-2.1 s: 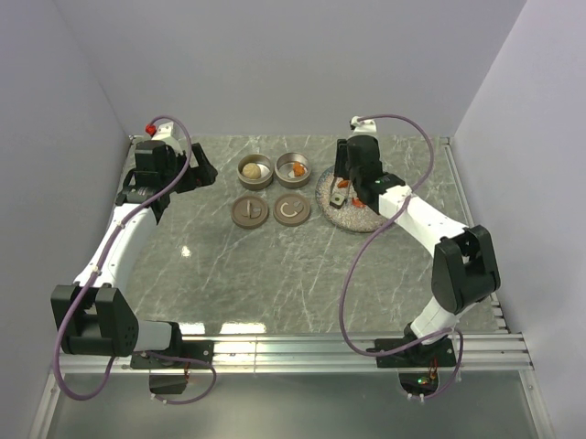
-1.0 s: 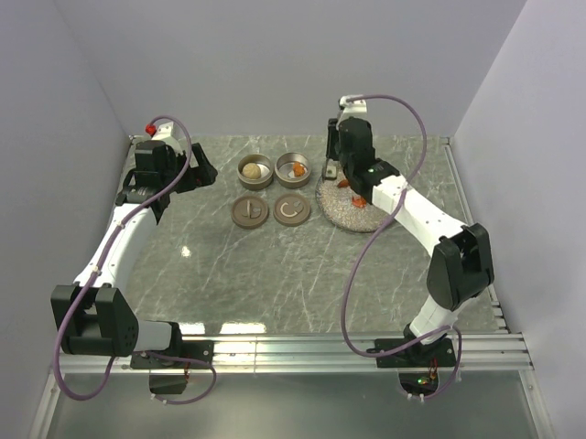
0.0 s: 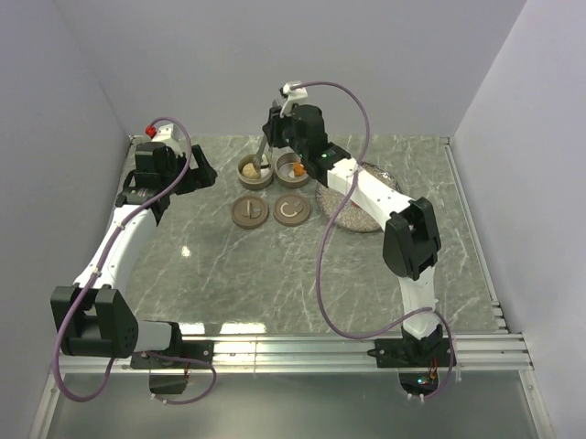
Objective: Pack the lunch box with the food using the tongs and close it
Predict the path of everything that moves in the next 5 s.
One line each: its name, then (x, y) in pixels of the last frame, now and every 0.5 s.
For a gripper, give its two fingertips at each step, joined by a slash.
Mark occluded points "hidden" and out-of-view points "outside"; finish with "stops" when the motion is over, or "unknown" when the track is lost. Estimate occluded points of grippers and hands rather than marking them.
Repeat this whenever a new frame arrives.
metal tongs: (268, 139) (264, 141) (289, 127) (326, 121) (347, 143) (368, 164) (365, 163) (365, 150) (329, 135) (296, 128) (295, 135)
small brown meat piece: hidden hidden hidden (365, 193) (365, 193) (365, 193) (361, 193) (361, 178) (324, 165) (290, 160) (288, 169)
robot's right gripper: (264, 127)/(272, 126) (257, 130)/(269, 127) (261, 124)/(273, 122) (344, 111)/(357, 112) (366, 148)/(379, 148) (366, 154)/(378, 154) (364, 152)/(372, 153) (366, 138)/(372, 138) (327, 108)/(333, 107) (284, 121)/(290, 120) (281, 119)/(294, 116)

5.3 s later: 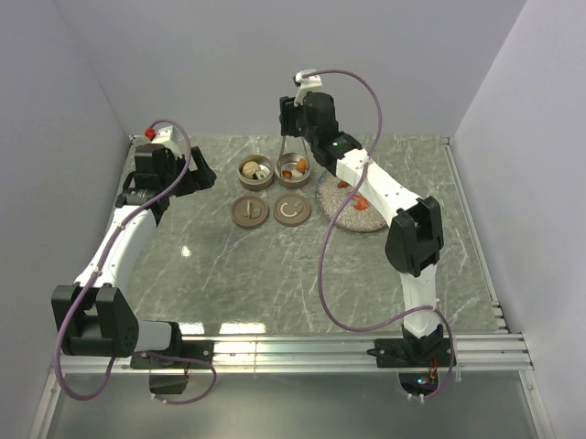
metal tongs: (294, 140) (292, 148) (289, 152) (285, 155) (286, 154) (285, 153) (284, 151) (341, 138) (392, 147) (411, 190) (421, 224)
robot's right gripper: (281, 117)/(297, 114) (287, 114)/(303, 111) (284, 119)/(304, 116) (282, 158)/(298, 155) (290, 161)/(300, 160) (298, 161)/(299, 161) (301, 158)/(301, 158) (334, 126)/(334, 126) (415, 186)/(415, 186) (435, 234)/(435, 234) (434, 242)/(435, 242)

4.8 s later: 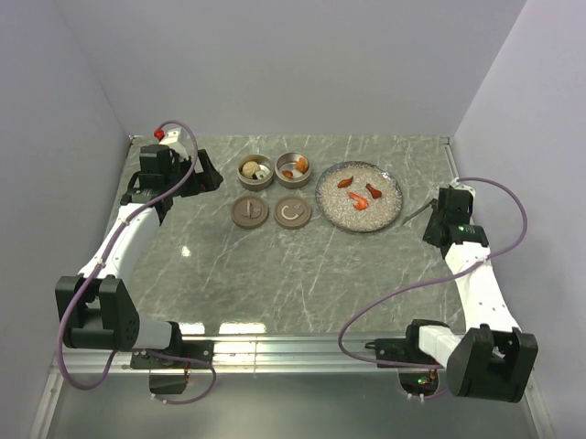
metal tongs: (423, 216) (419, 237) (418, 246) (418, 246) (419, 246) (421, 240) (417, 207) (381, 159) (363, 156) (362, 170) (357, 161)
robot's right gripper: (436, 238)/(436, 238) (429, 238)/(442, 243) (413, 232)/(431, 238) (415, 222)/(433, 228) (416, 227)/(439, 234) (416, 231)/(428, 234) (429, 184)/(439, 187) (380, 146)/(391, 147) (359, 146)/(369, 145) (356, 162)/(366, 161) (354, 164)/(359, 163)

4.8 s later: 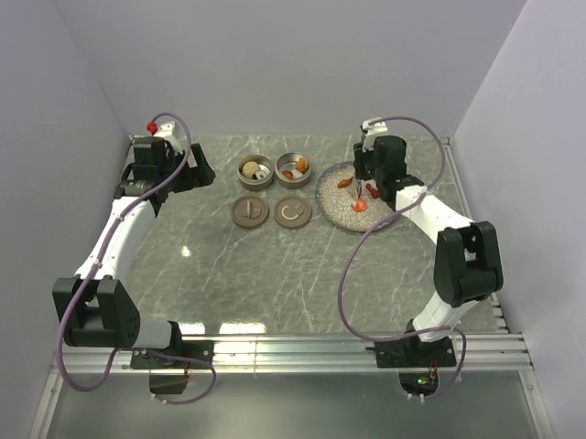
metal tongs: (360, 170) (352, 147) (311, 134) (275, 131) (264, 135) (267, 130) (296, 124) (340, 137) (347, 158) (350, 160) (376, 155)
orange shrimp: (359, 203) (353, 182) (311, 170) (273, 166) (261, 168) stops
robot's right gripper: (355, 164)/(362, 162) (353, 152)/(358, 151) (309, 117)/(314, 116) (266, 124)/(271, 123) (257, 129)/(264, 127) (254, 122)/(265, 120) (301, 100)/(312, 100) (339, 134)/(350, 135) (346, 147)/(356, 149) (348, 148)/(359, 152) (384, 144)/(395, 147)

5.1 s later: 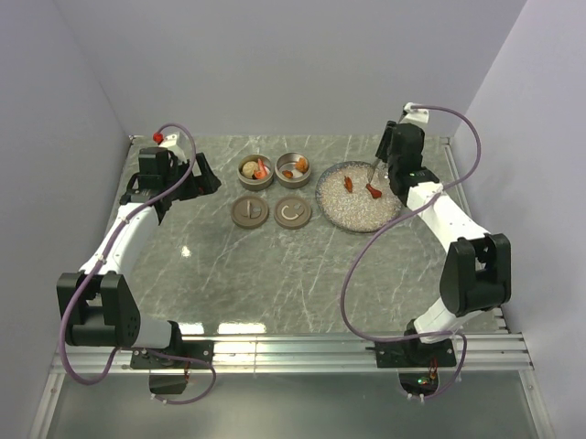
metal tongs: (385, 153) (377, 158) (376, 162) (367, 156) (329, 118) (285, 134) (286, 137) (291, 128) (329, 127) (350, 156) (350, 159)
dark red drumstick: (374, 191) (376, 190) (376, 191) (369, 185) (326, 149) (287, 167) (292, 169) stops
robot's right gripper: (385, 142)/(396, 144) (372, 151)/(383, 151) (372, 154)/(383, 153) (372, 153)/(377, 152) (331, 108)/(335, 107) (280, 130)/(284, 129) (283, 130)/(290, 129) (285, 126)/(294, 124) (332, 102)/(343, 102) (351, 145)/(361, 145) (349, 151)/(359, 151)

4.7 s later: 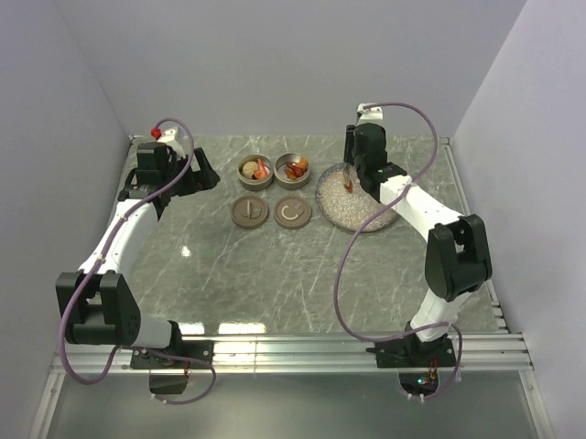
metal tongs: (350, 157) (350, 160) (339, 148) (308, 126) (265, 144) (263, 142) (265, 136) (315, 123) (384, 150) (439, 214) (429, 232)
orange-brown chicken wing: (348, 184) (346, 182) (331, 169) (294, 147) (252, 169) stops
robot's right gripper: (351, 146)/(360, 146) (348, 154)/(358, 154) (350, 151)/(355, 151) (297, 109)/(302, 108) (262, 140)/(266, 139) (259, 135)/(265, 134) (258, 131)/(268, 129) (303, 104)/(312, 104) (413, 140)/(422, 141) (442, 204)/(451, 205) (424, 221)/(434, 221)

